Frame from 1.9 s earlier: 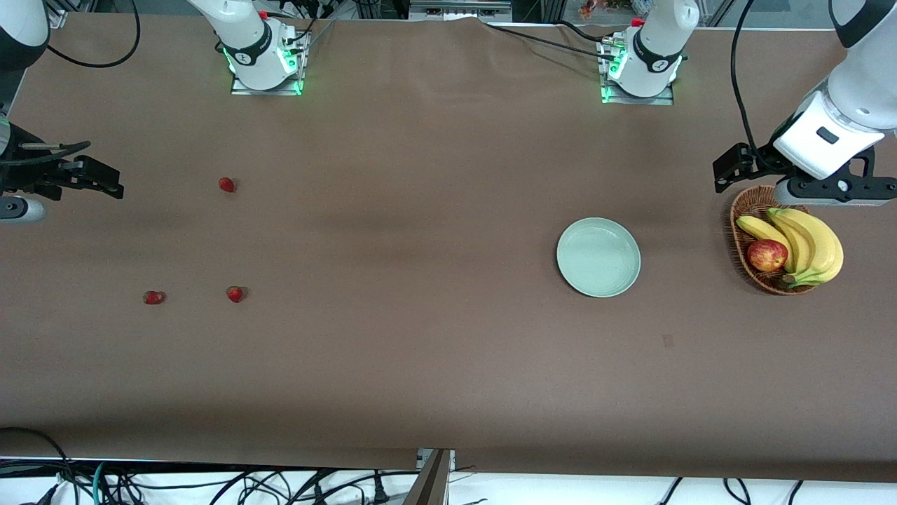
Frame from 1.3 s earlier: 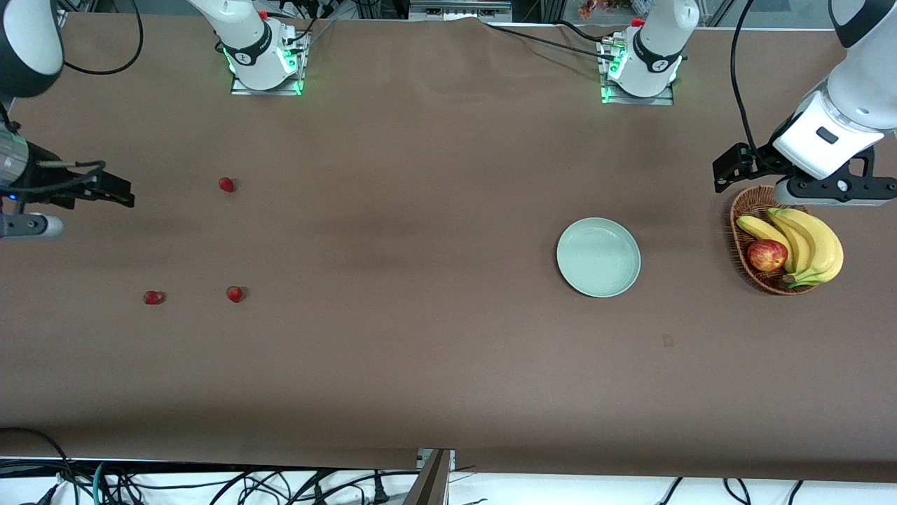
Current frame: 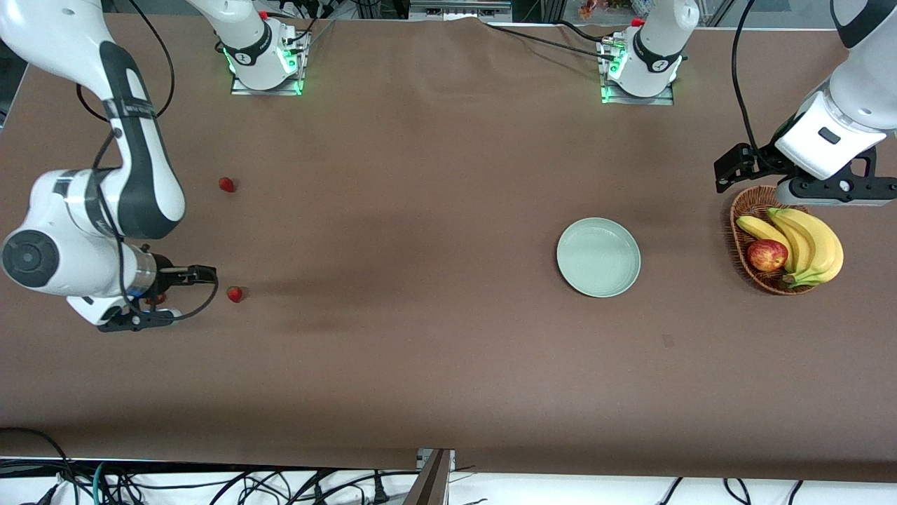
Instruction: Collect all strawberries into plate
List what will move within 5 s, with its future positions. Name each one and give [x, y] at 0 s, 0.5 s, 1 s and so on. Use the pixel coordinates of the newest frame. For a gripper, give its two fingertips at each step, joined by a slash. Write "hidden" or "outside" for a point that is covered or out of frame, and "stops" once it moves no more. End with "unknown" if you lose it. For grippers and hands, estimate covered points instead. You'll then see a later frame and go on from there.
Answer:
red strawberry: [235, 295] [235, 295] [235, 295] [235, 295] [243, 297] [269, 304] [357, 288] hidden hidden hidden [484, 252]
robot's left gripper: [718, 189]/[774, 190] [718, 189]/[774, 190] [718, 189]/[774, 190] [718, 189]/[774, 190] [718, 189]/[774, 190] [718, 189]/[774, 190] [718, 189]/[774, 190] [718, 189]/[774, 190] [723, 190]/[780, 190] [721, 190]/[778, 191] [646, 206]/[696, 214]
robot's right gripper: [167, 283]/[210, 279] [198, 300]/[237, 295] [211, 299]/[249, 294] [215, 295]/[251, 291] [228, 293]/[241, 291] [237, 302]/[250, 300] [353, 287]/[365, 289] [460, 253]/[472, 255] [476, 242]/[492, 244] [428, 262]/[465, 268] [290, 303]/[329, 308]

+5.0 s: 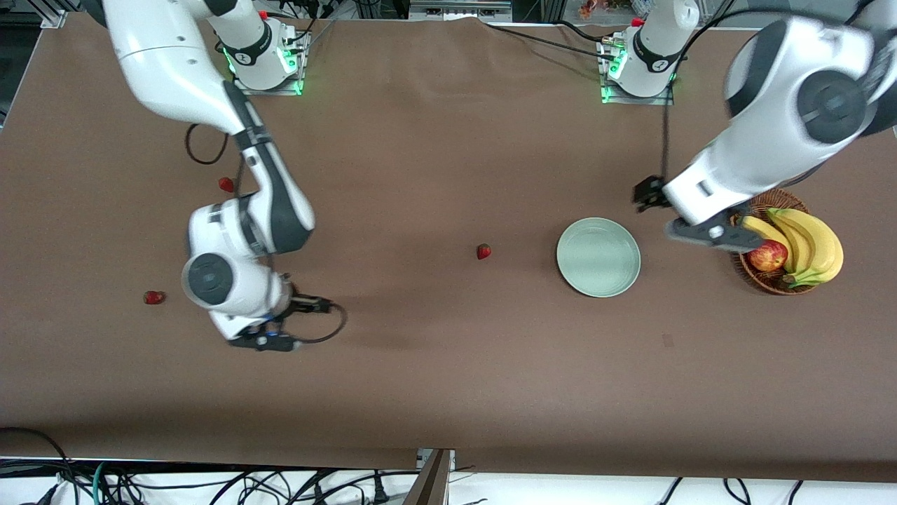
red strawberry: [484, 252] [484, 252] hidden hidden hidden hidden hidden hidden hidden [621, 241] [621, 241]
red strawberry: [154, 297] hidden [154, 297] [154, 297] [154, 297] [154, 297] [184, 319] [288, 316] [399, 283] [465, 263] [482, 261]
robot's left gripper: [638, 209]/[687, 218] [514, 244]/[555, 249] [467, 247]/[504, 248] [469, 248]/[495, 249] [483, 255]/[496, 255] [571, 265]/[586, 268] [607, 259]/[619, 264] [592, 255]/[608, 263] [595, 255]/[631, 271] [619, 255]/[660, 269] [611, 253]/[650, 268]
robot's right gripper: [282, 304]/[321, 308] [174, 302]/[214, 301] [134, 296]/[173, 291] [130, 295]/[168, 289] [133, 297]/[170, 293] [147, 298]/[162, 296] [166, 320]/[181, 317] [285, 317]/[299, 317] [396, 281]/[410, 286] [460, 262]/[474, 266] [472, 257]/[494, 263]

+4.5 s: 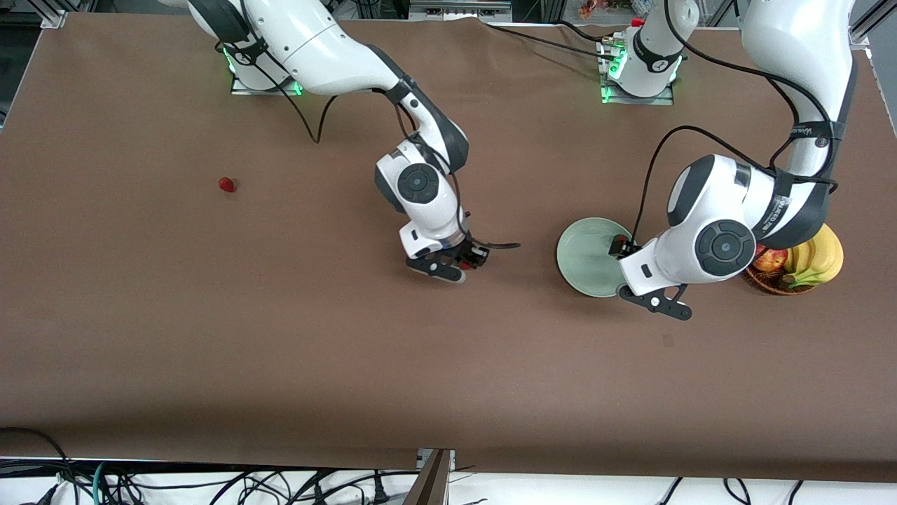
red strawberry: [467, 262] [482, 261] [485, 261] [485, 261] hidden hidden hidden hidden hidden hidden hidden
red strawberry: [227, 185] [227, 185] [227, 185] hidden [227, 185] [227, 185] [227, 185] [227, 185] [227, 185] [227, 185] [268, 237]
robot's left gripper: [618, 255]/[659, 269] [611, 253]/[650, 268] [589, 250]/[627, 263] [497, 253]/[534, 261] [476, 259]/[512, 263] [471, 258]/[500, 259] [483, 266]/[497, 266] [544, 264]/[559, 264] [598, 261]/[612, 265] [590, 258]/[609, 263] [584, 256]/[621, 267]
robot's right gripper: [461, 261]/[475, 265] [471, 258]/[495, 263] [404, 270]/[442, 278] [289, 283]/[328, 290] [202, 260]/[243, 262] [199, 224]/[237, 223] [195, 200]/[230, 196] [204, 190]/[238, 186] [208, 186]/[239, 182] [217, 190]/[229, 189] [259, 240]/[271, 239]

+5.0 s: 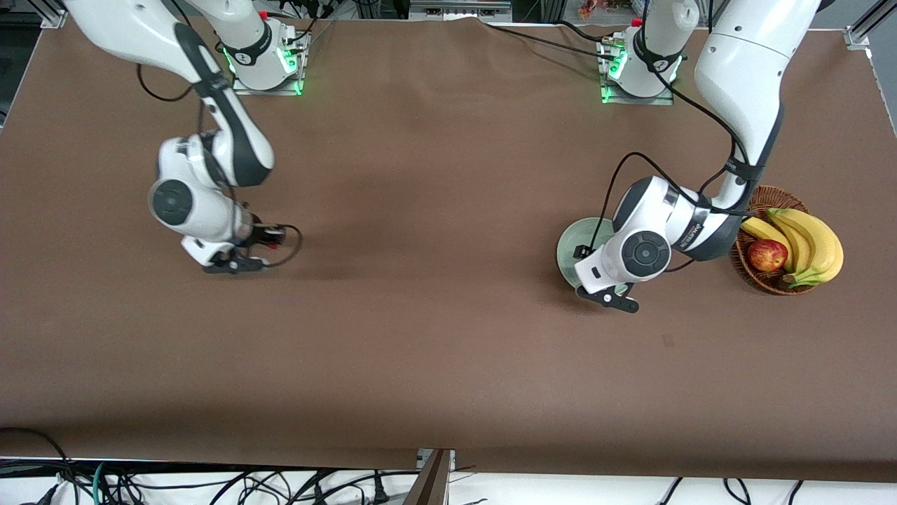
red strawberry: [271, 240] [379, 268] [464, 271] [493, 260] hidden hidden hidden hidden hidden hidden hidden
robot's left gripper: [585, 257]/[622, 268] [608, 263]/[648, 275] [611, 264]/[651, 275] [611, 263]/[650, 275] [593, 258]/[631, 269] [514, 250]/[553, 250] [476, 261]/[511, 251] [482, 263]/[512, 255] [490, 261]/[502, 258] [536, 257]/[549, 255] [570, 245]/[584, 245]
robot's right gripper: [265, 242]/[278, 241] [379, 270]/[391, 272] [463, 269]/[475, 270] [484, 259]/[504, 260] [393, 277]/[434, 279] [246, 262]/[294, 259] [131, 218]/[183, 212] [88, 186]/[148, 182] stops

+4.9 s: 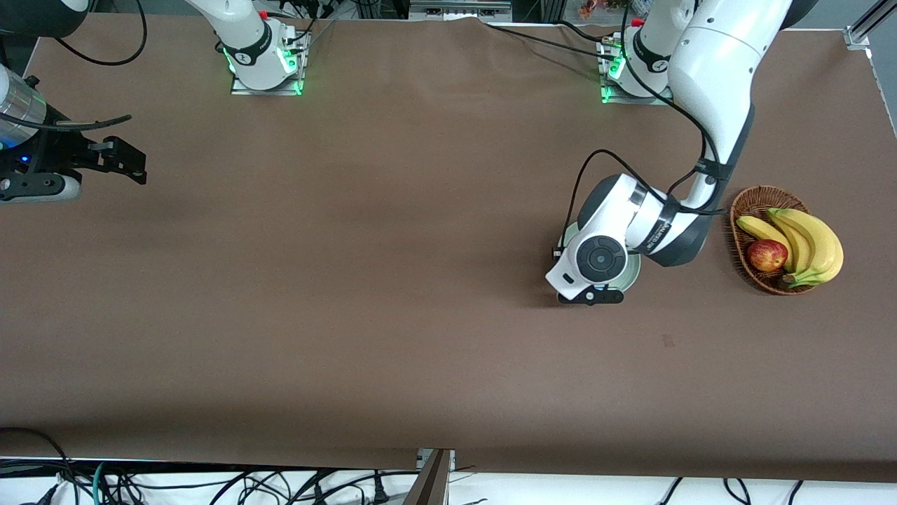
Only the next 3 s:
robot's left gripper: [573, 250]/[587, 250] [567, 242]/[582, 242] [559, 246]/[598, 247] [565, 253]/[606, 253] [578, 227]/[627, 229] [649, 182]/[707, 183] [715, 188]/[773, 193]

